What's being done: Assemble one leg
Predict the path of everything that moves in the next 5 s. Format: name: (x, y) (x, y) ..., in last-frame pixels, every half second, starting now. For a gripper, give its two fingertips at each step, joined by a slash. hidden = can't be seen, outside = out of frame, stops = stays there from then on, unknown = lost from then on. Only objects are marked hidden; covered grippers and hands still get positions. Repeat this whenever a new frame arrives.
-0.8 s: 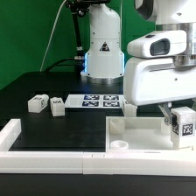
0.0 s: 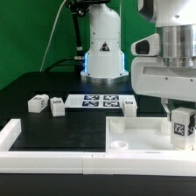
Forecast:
gripper: (178, 122)/(193, 125) (178, 121)/(194, 125) (170, 122)/outside (169, 125)/outside (171, 126)/(192, 121) (175, 125)/(191, 123) (174, 124)/(190, 125) (176, 123)/(186, 127) (171, 121)/outside (166, 123)/outside (167, 123)/outside

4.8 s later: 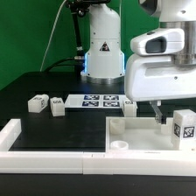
white table leg: (185, 130) (184, 130) (183, 130) (182, 130) (184, 130) (185, 130) (184, 130) (183, 130) (181, 130) (177, 130) (168, 130)
white square tabletop: (152, 137) (152, 137) (152, 137) (152, 137) (152, 137) (152, 137) (151, 137) (150, 137) (149, 137) (146, 136) (138, 134)
gripper: (166, 123)/outside (174, 122)/(194, 120) (175, 122)/(193, 122) (177, 120)/(190, 124) (180, 119)/(189, 124) (169, 117)/outside (164, 120)/outside (166, 123)/outside (174, 122)/(190, 120) (173, 120)/(190, 122) (161, 118)/(177, 122)

